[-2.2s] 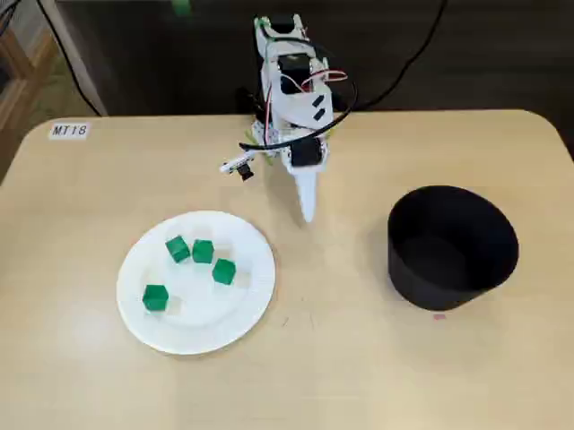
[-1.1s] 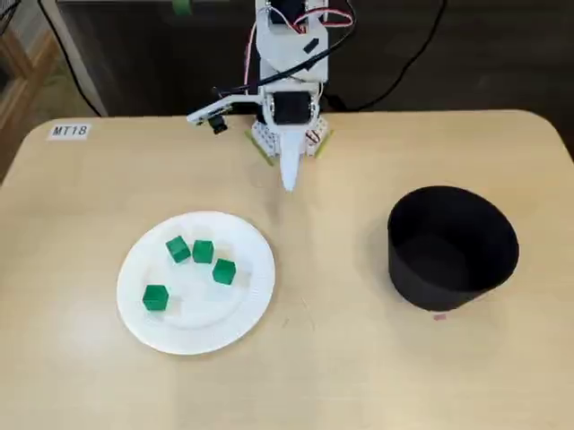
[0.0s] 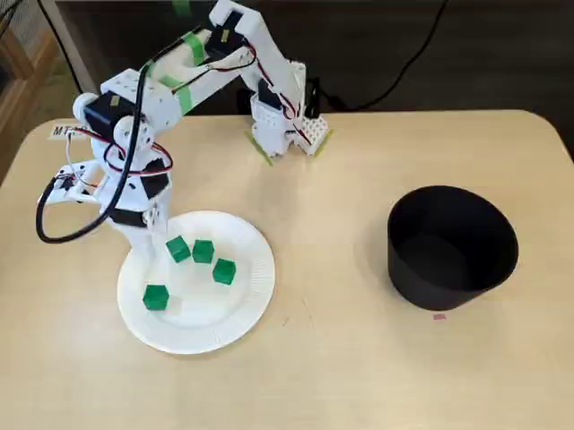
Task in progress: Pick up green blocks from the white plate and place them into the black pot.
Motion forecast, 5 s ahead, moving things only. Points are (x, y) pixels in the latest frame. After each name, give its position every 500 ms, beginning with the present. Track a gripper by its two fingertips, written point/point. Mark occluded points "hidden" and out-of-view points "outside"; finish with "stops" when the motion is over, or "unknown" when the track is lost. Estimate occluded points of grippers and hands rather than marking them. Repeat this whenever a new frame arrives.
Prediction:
green block: (155, 297) (155, 297) (155, 297) (156, 298) (198, 285) (267, 262) (463, 225) (446, 255) (442, 282) (447, 283) (448, 283)
gripper: (161, 237)/(150, 260) (159, 260)/(141, 308) (161, 269)/(149, 315) (158, 290)/(149, 313) (157, 296)/(152, 309) (273, 261)/(271, 271) (471, 226)/(482, 230) (443, 234)/(467, 244) (405, 230)/(409, 232) (242, 224)/(242, 224) (214, 237)/(214, 237)

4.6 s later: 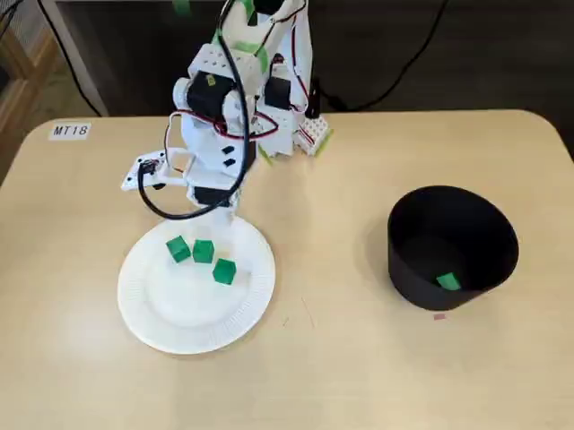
green block: (224, 271) (224, 271) (224, 271) (224, 271) (224, 272) (217, 274) (300, 244) (419, 205) (426, 219) (431, 233) (434, 245)
gripper: (228, 224)/(228, 224) (210, 237)/(210, 237) (231, 243)/(229, 251) (229, 244)/(218, 280) (231, 258)/(218, 293) (227, 270)/(222, 281) (246, 258)/(242, 266) (446, 204)/(456, 205) (439, 229)/(449, 229) (421, 220)/(468, 222) (266, 232)/(266, 232)

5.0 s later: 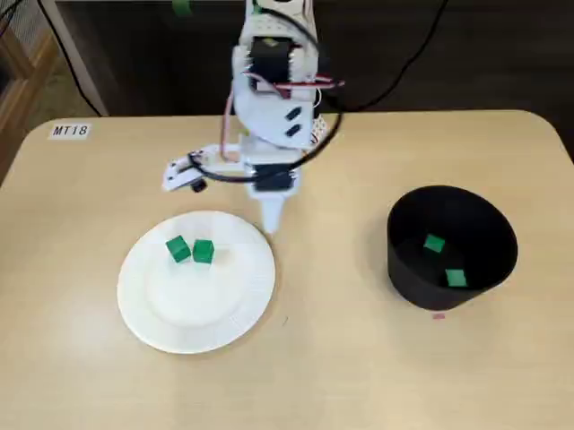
green block: (203, 251) (203, 251) (203, 251) (203, 251) (203, 251) (202, 249) (270, 227) (390, 215) (456, 214) (463, 228) (458, 251)
gripper: (266, 232)/(266, 232) (200, 232)/(200, 232) (197, 239)/(195, 249) (199, 231)/(187, 270) (203, 236)/(192, 275) (205, 242)/(201, 252) (224, 224)/(221, 230) (433, 212)/(445, 211) (460, 219)/(475, 220) (465, 209)/(483, 211) (458, 209)/(529, 217)

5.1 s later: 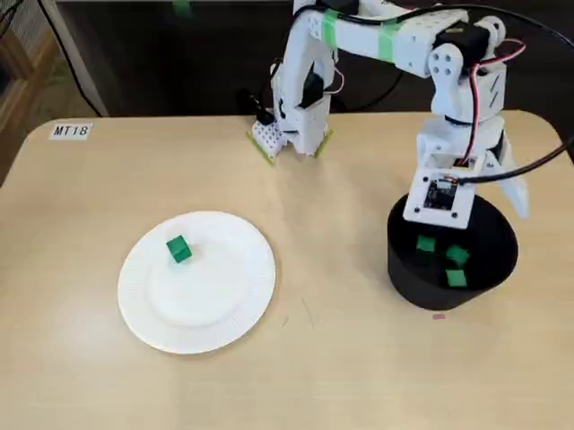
green block: (178, 249) (178, 249) (178, 249) (178, 249) (178, 249) (178, 249) (181, 247) (180, 248) (258, 235) (355, 218) (453, 200)
gripper: (455, 211)/(525, 220) (299, 244)/(299, 244) (190, 220)/(190, 220) (185, 213)/(178, 216) (196, 210)/(154, 234) (196, 227)/(162, 246) (190, 246)/(173, 255) (188, 247)/(175, 253) (200, 258)/(187, 264) (434, 192)/(441, 193) (475, 190)/(488, 190)

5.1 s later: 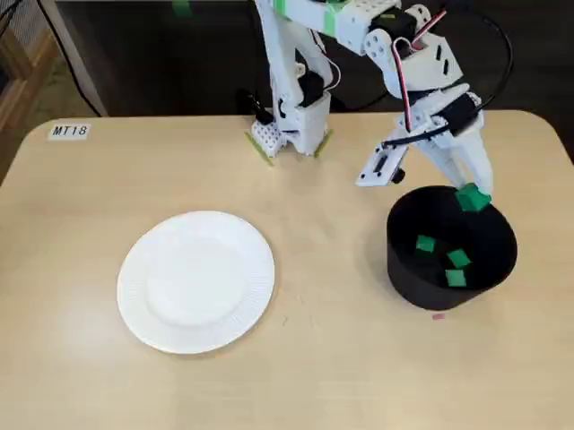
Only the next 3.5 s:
green block: (473, 197) (468, 241) (457, 288) stops
gripper: (476, 191)/(489, 190) (474, 190)/(533, 185) (380, 211)/(380, 211) (301, 173)/(301, 173) (300, 208)/(300, 208) (299, 217)/(299, 217) stops

